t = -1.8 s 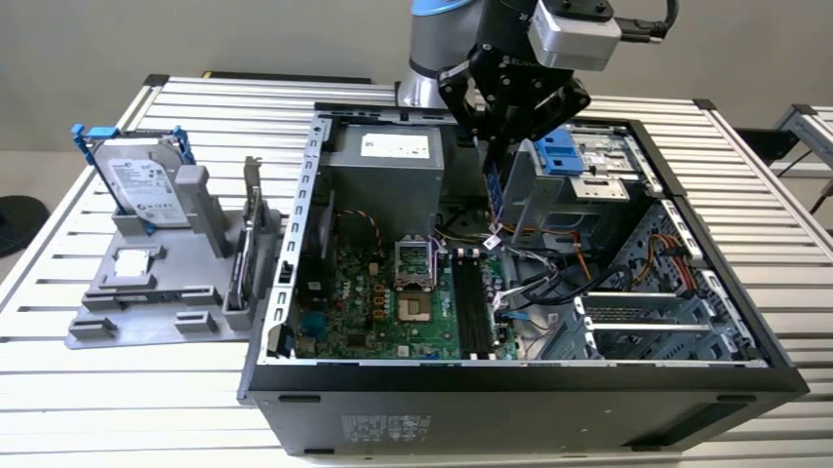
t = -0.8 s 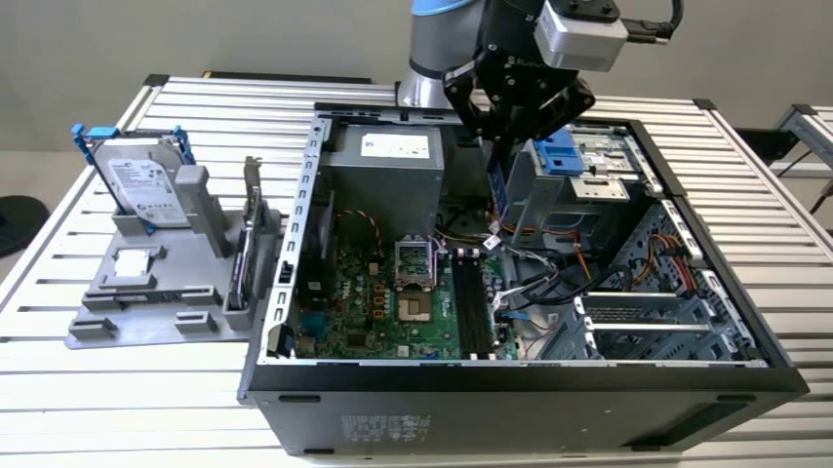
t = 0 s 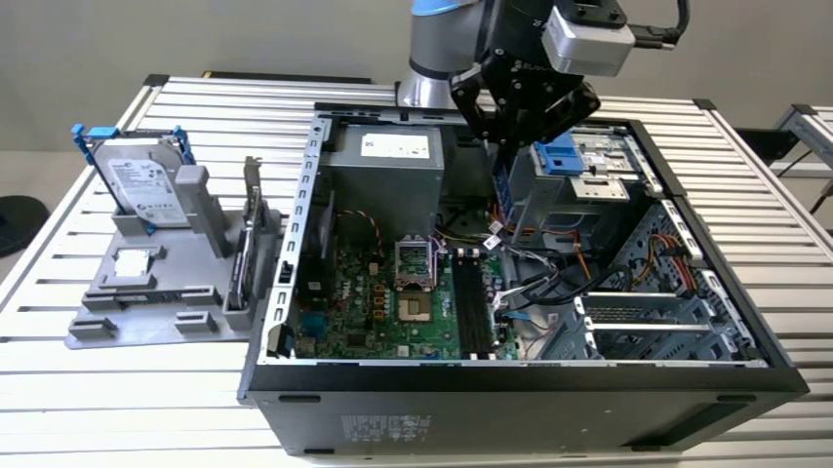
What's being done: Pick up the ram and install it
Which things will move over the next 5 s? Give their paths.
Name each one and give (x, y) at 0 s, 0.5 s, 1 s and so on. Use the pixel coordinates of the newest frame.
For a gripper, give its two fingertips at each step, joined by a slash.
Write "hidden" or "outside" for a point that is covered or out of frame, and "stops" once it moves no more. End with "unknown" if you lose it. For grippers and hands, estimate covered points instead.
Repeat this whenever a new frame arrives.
blue RAM stick: (498, 174) (500, 178) (501, 181) (503, 184) (504, 188) (506, 189) (509, 190) (511, 191) stops
gripper: (499, 170)/(499, 170) (501, 173)/(501, 173) (502, 175)/(502, 175) (503, 178)/(503, 178) (504, 181)/(504, 181) (505, 183)/(505, 183) (509, 184)/(509, 184) (513, 184)/(513, 184) stops

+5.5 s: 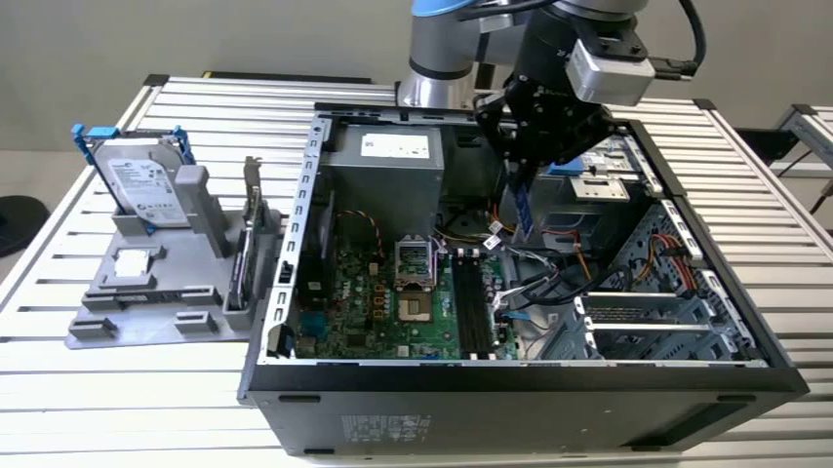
blue RAM stick: (518, 196) (518, 199) (517, 202) (517, 206) (517, 208) (517, 209) (517, 211) (517, 212) (516, 215) stops
gripper: (518, 188)/(518, 188) (518, 191)/(518, 191) (517, 194)/(517, 194) (517, 197)/(517, 197) (516, 201)/(516, 201) (516, 203)/(516, 203) (516, 204)/(516, 204) (516, 204)/(516, 204) (515, 207)/(515, 207) (514, 211)/(514, 211) (514, 214)/(514, 214)

